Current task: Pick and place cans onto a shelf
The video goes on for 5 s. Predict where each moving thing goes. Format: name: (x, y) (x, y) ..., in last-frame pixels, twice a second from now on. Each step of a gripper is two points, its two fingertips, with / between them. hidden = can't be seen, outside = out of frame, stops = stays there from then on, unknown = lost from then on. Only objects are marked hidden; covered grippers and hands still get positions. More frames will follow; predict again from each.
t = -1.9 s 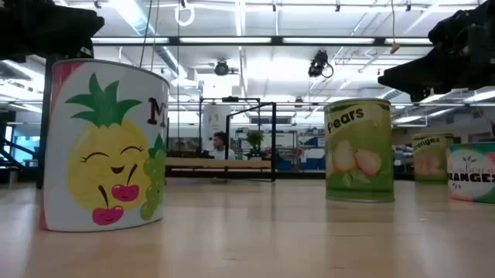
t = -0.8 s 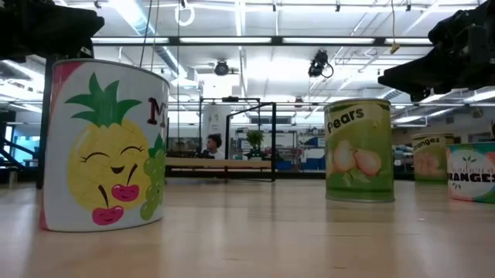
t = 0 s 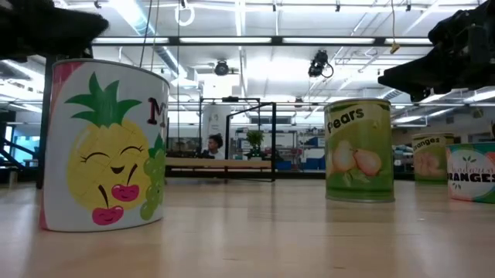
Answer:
white mixed fruit can: (105, 145) (105, 145) (105, 145) (105, 145) (105, 145) (105, 145) (105, 145) (113, 140) (122, 133) (126, 136) (128, 144)
robot's left gripper: (112, 30)/(107, 25) (120, 0)/outside outside outside outside outside (128, 65)/(100, 9) (124, 81)/(69, 25) (149, 107)/(117, 84) (153, 101)/(128, 64) (127, 78)/(92, 26)
robot's right gripper: (382, 77)/(378, 83) (382, 77)/(378, 83) (382, 77)/(378, 83) (381, 61)/(377, 66) (384, 36)/(380, 43) stops

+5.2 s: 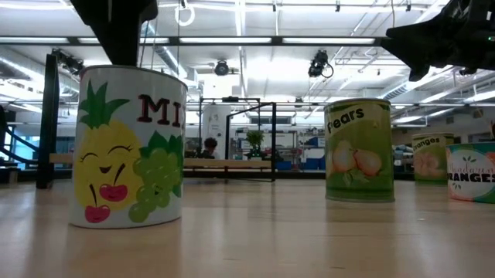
white mixed fruit can: (129, 147) (129, 147) (130, 146) (131, 147) (133, 118) (140, 67) (140, 70) (122, 100) (106, 126) stops
robot's left gripper: (124, 78)/(97, 25) (153, 77)/(145, 35) (151, 83)/(147, 39) (154, 121)/(159, 93) (143, 132)/(140, 115) (157, 34)/(156, 7) (134, 80)/(138, 79) (113, 113)/(114, 113) (110, 113)/(110, 112) (107, 104)/(108, 101) (155, 52)/(161, 40)
robot's right gripper: (384, 36)/(380, 45) (384, 36)/(380, 45) (384, 36)/(380, 45) (384, 36)/(380, 45) (384, 36)/(380, 45) (385, 34)/(380, 44) (387, 23)/(382, 34) outside/(404, 7) outside (352, 13)/(359, 23) (353, 89)/(362, 94)

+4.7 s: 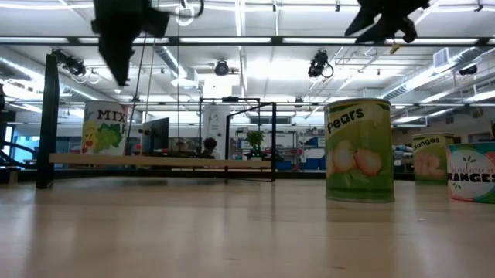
robot's left gripper: (125, 84)/(128, 75) (163, 43)/(172, 32) (164, 43)/(176, 31) (194, 26)/(212, 7) (194, 26)/(212, 8) (193, 29)/(211, 14) (193, 29)/(209, 16) (189, 32)/(204, 20) (179, 17)/outside outside outside
robot's right gripper: (345, 38)/(355, 44) (351, 103)/(358, 107) (346, 127)/(347, 128) (342, 149)/(339, 150) (344, 135)/(342, 137) (348, 144)/(378, 152) (337, 164)/(372, 171) (334, 173)/(362, 179) (318, 112)/(341, 123) (249, 27)/(265, 47) (190, 75)/(211, 85)

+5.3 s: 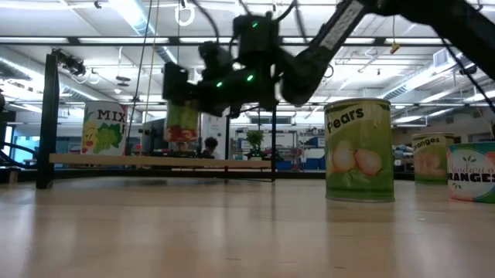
green and red can: (183, 118) (163, 134) (163, 134) (163, 134) (163, 134) (160, 135) (153, 135) (130, 134) (103, 133) (76, 132) (70, 132)
robot's left gripper: outside outside outside outside (172, 79)/(172, 79) (167, 112)/(167, 112) (156, 121)/(156, 121) (126, 120)/(126, 120) (125, 123)/(125, 123) (86, 118)/(86, 118) (71, 110)/(71, 110)
robot's right gripper: (163, 96)/(186, 104) (139, 113)/(167, 120) (158, 65)/(185, 76) (267, 19)/(279, 30) outside outside outside/(281, 1) stops

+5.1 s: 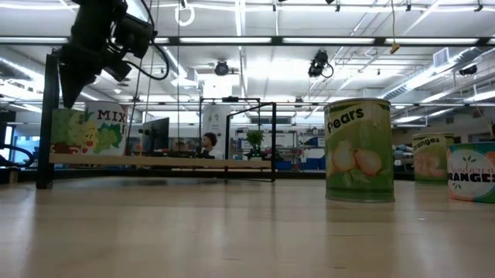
white mixed fruit can: (104, 128) (104, 128) (104, 128) (104, 128) (104, 128) (101, 128) (94, 127) stops
green and red can: (70, 132) (70, 132) (88, 134) (88, 134) (88, 134) (88, 134) hidden hidden hidden hidden hidden
robot's left gripper: (68, 107)/(68, 107) (76, 119)/(76, 119) (96, 122)/(96, 122) (126, 87)/(126, 87) (114, 100)/(115, 100) (101, 113)/(101, 113) (95, 110)/(95, 110) (151, 54)/(152, 51) outside (343, 10)/outside (373, 81)/(393, 50)
robot's right gripper: outside outside outside outside outside outside outside outside outside/(351, 7) outside outside

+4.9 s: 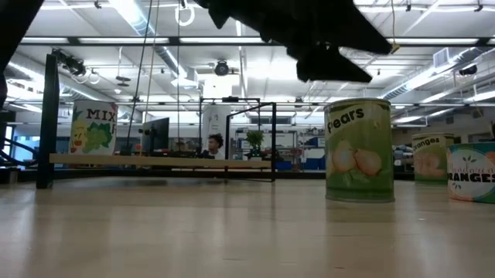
green pears can: (359, 151) (359, 151) (359, 151) (359, 150) (350, 144) (294, 122) (186, 88) (148, 120) (140, 132) stops
robot's left gripper: (372, 75)/(390, 42) (369, 66)/(383, 34) (367, 80)/(383, 53) (366, 103)/(378, 86) (366, 135)/(377, 129) (296, 74)/(308, 61) (189, 86)/(201, 82) (154, 115)/(163, 114) (146, 127)/(156, 124) (146, 127)/(156, 125) (153, 102)/(164, 97)
robot's right gripper: outside outside outside outside outside outside/(402, 2) outside outside outside outside outside

